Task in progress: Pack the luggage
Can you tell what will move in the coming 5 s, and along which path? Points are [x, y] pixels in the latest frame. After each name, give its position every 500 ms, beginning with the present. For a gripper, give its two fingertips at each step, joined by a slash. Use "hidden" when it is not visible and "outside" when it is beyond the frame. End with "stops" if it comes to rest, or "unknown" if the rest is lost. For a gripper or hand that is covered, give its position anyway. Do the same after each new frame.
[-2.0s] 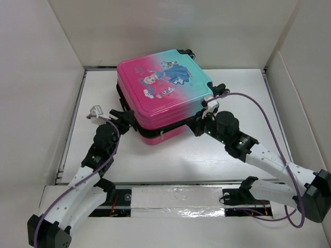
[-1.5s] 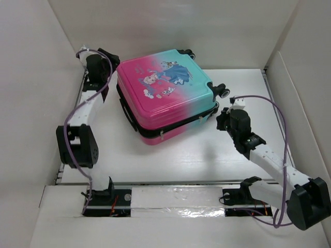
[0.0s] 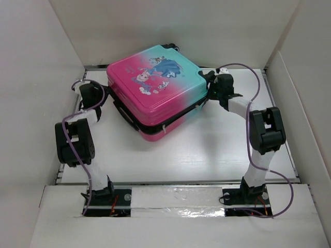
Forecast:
pink and teal suitcase: [157, 91] [156, 91] [156, 91] [156, 91] [156, 91] [156, 91] [156, 91] [156, 91] [155, 93] [155, 96] [154, 100]
robot's left gripper: [105, 95]/[110, 88] [116, 111]/[120, 104] [120, 113]/[122, 109] [118, 115]/[121, 110] [115, 127]/[119, 122] [114, 124]/[119, 117] [115, 125]/[119, 119] [116, 122]/[120, 116] [118, 118]/[121, 113] [120, 111]/[121, 109] [125, 130]/[127, 127]
robot's right gripper: [206, 93]/[208, 93] [207, 93]/[213, 94] [212, 94]/[217, 93] [213, 95]/[218, 94] [213, 97]/[218, 97] [213, 98]/[218, 98] [212, 98]/[218, 98] [212, 99]/[217, 98] [212, 99]/[217, 98] [212, 101]/[217, 101] [204, 106]/[207, 106]

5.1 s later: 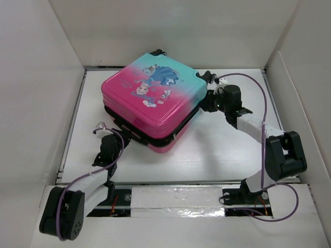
robot's left gripper: [128, 133]/[130, 131] [143, 142]/[146, 140] [139, 146]/[143, 144] [139, 146]/[144, 144] [139, 146]/[143, 144] [137, 146]/[142, 144] [143, 137]/[148, 136] [153, 140]/[155, 140] [158, 133]/[159, 133] [165, 154]/[166, 155] [162, 155]/[166, 155]
robot's right gripper: [198, 103]/[202, 103] [199, 99]/[201, 98] [199, 133]/[199, 133] [186, 136]/[189, 132] [186, 135]/[187, 134] [186, 138]/[188, 135] [186, 136]/[191, 132] [192, 141]/[195, 139] [188, 141]/[194, 137] [189, 139]/[193, 135] [186, 136]/[190, 132]

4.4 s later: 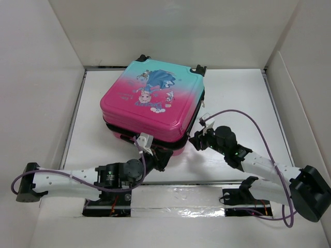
robot's left gripper: [170, 149]/[172, 150] [162, 158]/[166, 159] [164, 149]/[168, 150] [168, 142]/[172, 143] [167, 138]/[171, 138] [167, 137]/[171, 137] [168, 138]/[172, 139] [166, 146]/[170, 147] [171, 143]/[175, 144] [128, 95]/[135, 91] [92, 89]/[96, 82]
robot's right gripper: [188, 139]/[194, 135] [187, 136]/[192, 132] [186, 137]/[186, 137] [178, 160]/[178, 160] [194, 136]/[200, 133] [192, 132]/[197, 126] [188, 134]/[191, 128] [189, 130]/[189, 130] [189, 136]/[189, 136] [200, 123]/[201, 123] [205, 116]/[207, 115]

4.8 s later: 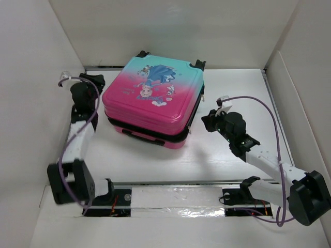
pink and teal suitcase: [155, 101] [157, 102] [159, 103] [159, 103] [156, 103] [156, 103] [163, 108] [166, 115] [161, 119] stops
robot's left gripper: [97, 83]/[101, 75] [101, 96]/[105, 89] [116, 98]/[123, 92] [129, 79]/[135, 74] [106, 83]/[113, 76] [104, 99]/[110, 92] [118, 111]/[123, 104] [115, 129]/[123, 120] [106, 80]/[115, 66] [117, 86]/[125, 74] [127, 82]/[130, 71]
robot's right gripper: [203, 117]/[204, 116] [206, 115]/[208, 115] [201, 107]/[205, 107] [199, 108]/[204, 108] [204, 111]/[210, 111] [208, 103]/[208, 103] [201, 105]/[201, 105] [199, 102]/[202, 102] [199, 106]/[209, 104] [202, 113]/[215, 111] [204, 116]/[217, 112]

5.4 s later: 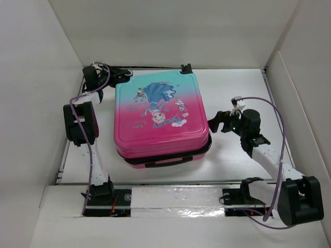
pink and teal suitcase: [161, 120] [165, 116] [166, 118] [164, 120] [163, 120] [163, 120] [163, 120] [165, 112] [164, 105] [161, 102] [160, 102]
robot's left gripper: [128, 77]/[128, 70] [129, 63]/[131, 56] [125, 77]/[127, 70] [121, 80]/[124, 74] [113, 82]/[119, 70] [102, 113]/[103, 110] [118, 131]/[119, 129] [128, 119]/[128, 117] [127, 97]/[128, 95] [95, 78]/[100, 68] [115, 119]/[116, 118]
robot's right gripper: [206, 122]/[219, 119] [211, 119]/[225, 119] [213, 121]/[227, 121] [213, 121]/[227, 122] [216, 122]/[226, 122] [219, 131]/[219, 131] [211, 139]/[211, 139] [205, 142]/[205, 142] [194, 138]/[194, 138] [191, 135]/[194, 135] [202, 138]/[202, 138]

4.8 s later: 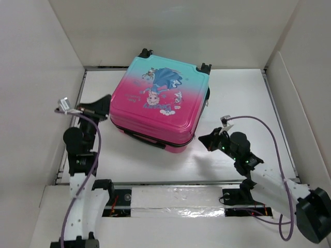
pink and teal suitcase: [161, 102] [160, 102] [160, 102] [160, 102] [160, 102] [159, 102] [162, 100] [166, 98] [166, 98] [167, 100] [167, 100]
robot's left gripper: [108, 94]/[109, 93] [128, 134]/[129, 134] [133, 142]/[134, 141] [137, 144]/[143, 143] [149, 150]/[158, 150] [153, 143]/[162, 143] [160, 140]/[168, 141] [172, 139]/[180, 140] [147, 129]/[157, 128] [94, 102]/[99, 92] [116, 112]/[119, 102]
robot's right gripper: [198, 137]/[198, 137] [202, 140]/[202, 140] [195, 143]/[198, 141] [193, 140]/[198, 136] [191, 138]/[195, 134] [189, 137]/[189, 136] [190, 141]/[190, 141] [180, 145]/[180, 145] [176, 144]/[176, 144] [182, 147]/[182, 147] [181, 149]/[181, 149]

